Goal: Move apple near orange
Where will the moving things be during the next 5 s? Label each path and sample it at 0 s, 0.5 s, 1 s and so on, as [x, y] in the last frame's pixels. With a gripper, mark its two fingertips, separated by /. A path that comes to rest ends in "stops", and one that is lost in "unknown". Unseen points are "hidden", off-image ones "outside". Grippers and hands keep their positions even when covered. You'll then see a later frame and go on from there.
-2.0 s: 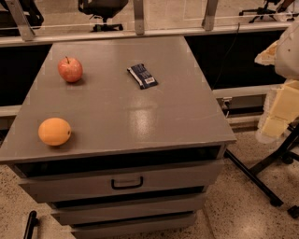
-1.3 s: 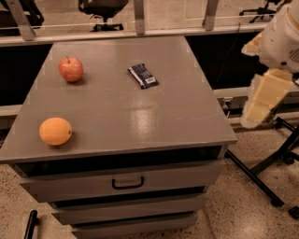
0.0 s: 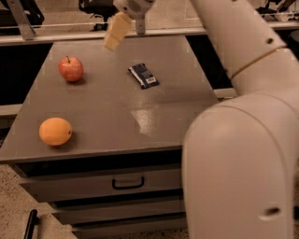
red apple: [71, 70] [71, 70] [71, 70] [70, 70] [68, 70] [67, 70] [68, 70] [67, 72] [63, 76] [66, 72] [69, 69]
robot gripper: [107, 50]/[114, 3] [101, 46]/[110, 1] [101, 48]/[110, 2] [81, 69]/[90, 27] [67, 87]/[78, 45] [58, 95]/[71, 54] [55, 91]/[68, 51] [50, 86]/[62, 54] [50, 84]/[57, 64] [54, 80]/[60, 60] [57, 77]/[63, 56]

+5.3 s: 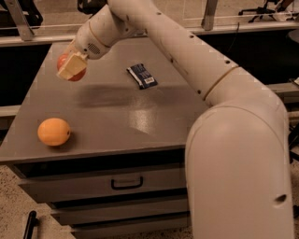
red apple: [71, 67] [74, 65] [76, 64] [82, 66] [96, 91] [97, 99] [96, 109] [93, 115] [92, 115] [86, 120] [87, 122]
robot gripper: [59, 75]/[65, 54] [62, 74]/[68, 51] [64, 73]/[70, 49] [69, 76]/[75, 51] [83, 101]/[87, 74] [83, 110]/[88, 83] [83, 120]/[87, 93] [81, 126]/[85, 99] [79, 127]/[84, 99] [84, 139]/[89, 87] [94, 144]/[99, 84]

